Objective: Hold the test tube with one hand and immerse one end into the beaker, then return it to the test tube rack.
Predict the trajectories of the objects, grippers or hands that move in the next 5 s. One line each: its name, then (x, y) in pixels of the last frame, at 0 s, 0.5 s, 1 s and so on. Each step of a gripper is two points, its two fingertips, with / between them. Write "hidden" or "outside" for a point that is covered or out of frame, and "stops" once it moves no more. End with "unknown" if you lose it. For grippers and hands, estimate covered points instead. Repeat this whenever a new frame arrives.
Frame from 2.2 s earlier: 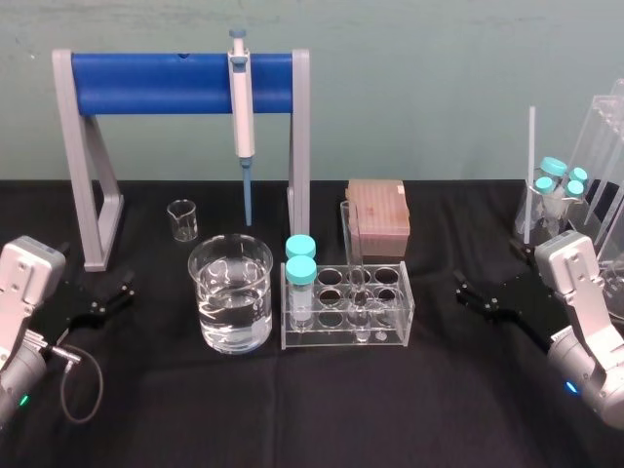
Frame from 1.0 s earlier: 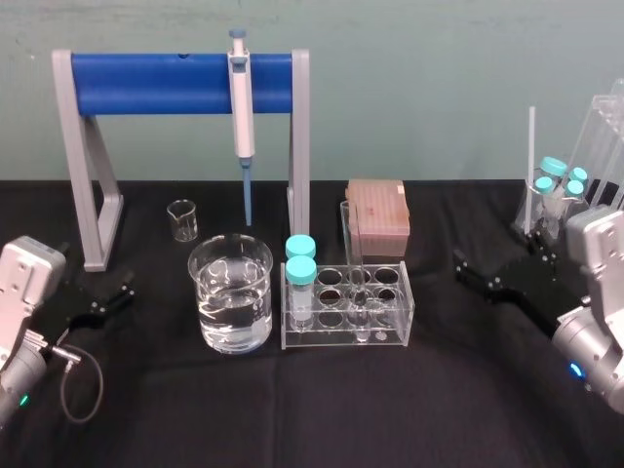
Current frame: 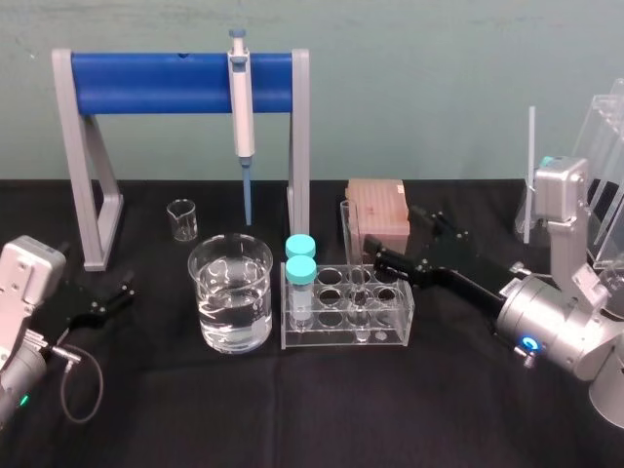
glass test tube: (355, 271) (355, 271) (355, 271) (355, 271) (355, 271) (356, 271) (355, 269) (352, 261) (355, 242) (366, 204) (378, 161)
robot's right gripper: (363, 237)/(406, 211) (335, 248)/(375, 221) (322, 247)/(360, 220) (316, 246)/(355, 218) (317, 244)/(353, 218) (326, 238)/(346, 224) (333, 235)/(342, 228) (330, 226)/(339, 220) (334, 213)/(343, 206) (340, 166)/(350, 159) (361, 123)/(371, 116)

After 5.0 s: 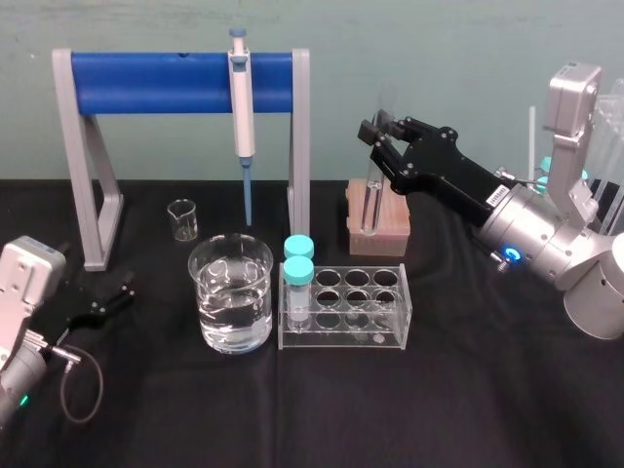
glass test tube: (378, 161) (379, 162) (379, 169) (380, 172) (376, 173) (352, 164) (269, 159) (247, 186) (229, 213) (228, 238) (230, 248)
robot's right gripper: (361, 123)/(371, 116) (361, 124)/(371, 117) (361, 130)/(371, 123) (362, 134)/(372, 127) (362, 137)/(372, 129) (332, 127)/(342, 119) (245, 124)/(253, 114) (214, 154)/(222, 144) (202, 180)/(209, 171) (198, 202)/(205, 193) (203, 214)/(211, 205)

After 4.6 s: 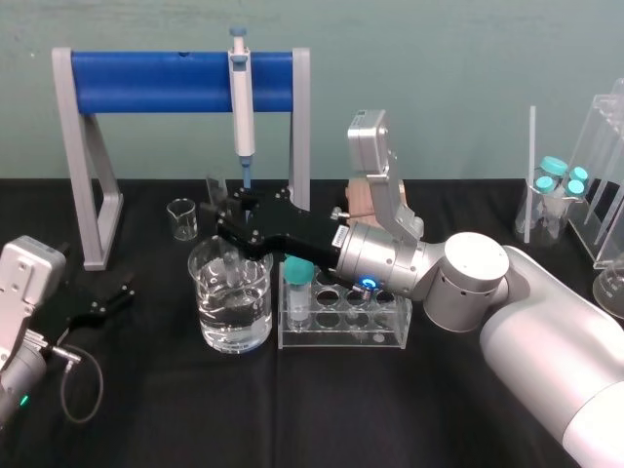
robot's right gripper: (199, 206)/(206, 196) (204, 216)/(211, 207) stops

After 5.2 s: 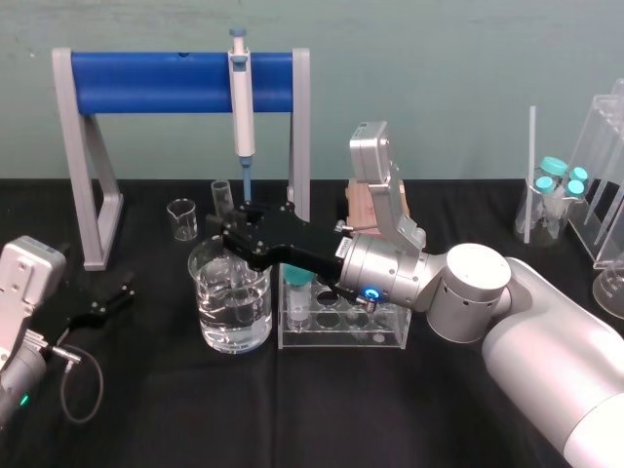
glass test tube: (233, 251) (233, 251) (233, 251) (234, 251) (234, 251) (235, 249) (234, 243) (233, 226) (237, 177) (257, 163) (326, 154)
robot's right gripper: (205, 218)/(213, 209) (205, 218)/(212, 209) (204, 219)/(212, 210) (205, 219)/(212, 210) (205, 217)/(213, 209) (207, 218)/(214, 209) (207, 217)/(214, 208) (207, 193)/(214, 183) (212, 140)/(220, 130) (222, 129)/(230, 119) (304, 87)/(314, 78)

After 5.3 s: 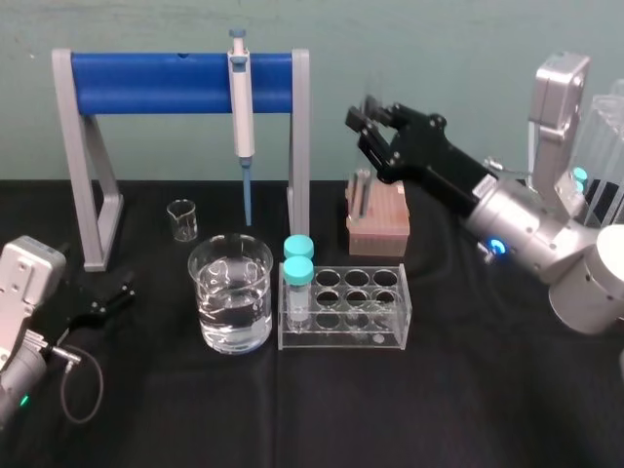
glass test tube: (367, 148) (364, 176) (361, 203) (359, 230) (357, 239) (354, 248) (353, 256) (354, 264) (354, 269) stops
robot's right gripper: (349, 113)/(359, 105) (356, 172)/(366, 166) (343, 184)/(353, 177) (340, 192)/(350, 186) (339, 202)/(348, 196) (333, 212)/(342, 205) (332, 220)/(341, 213) (332, 228)/(341, 222) (331, 234)/(340, 227) stops

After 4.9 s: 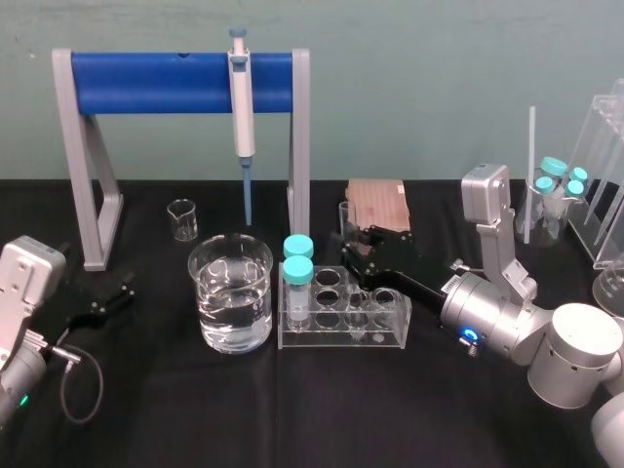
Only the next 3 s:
robot's right gripper: (329, 235)/(340, 227) (318, 241)/(348, 220) (318, 242)/(357, 214) (359, 243)/(401, 217) (419, 240)/(469, 227) stops

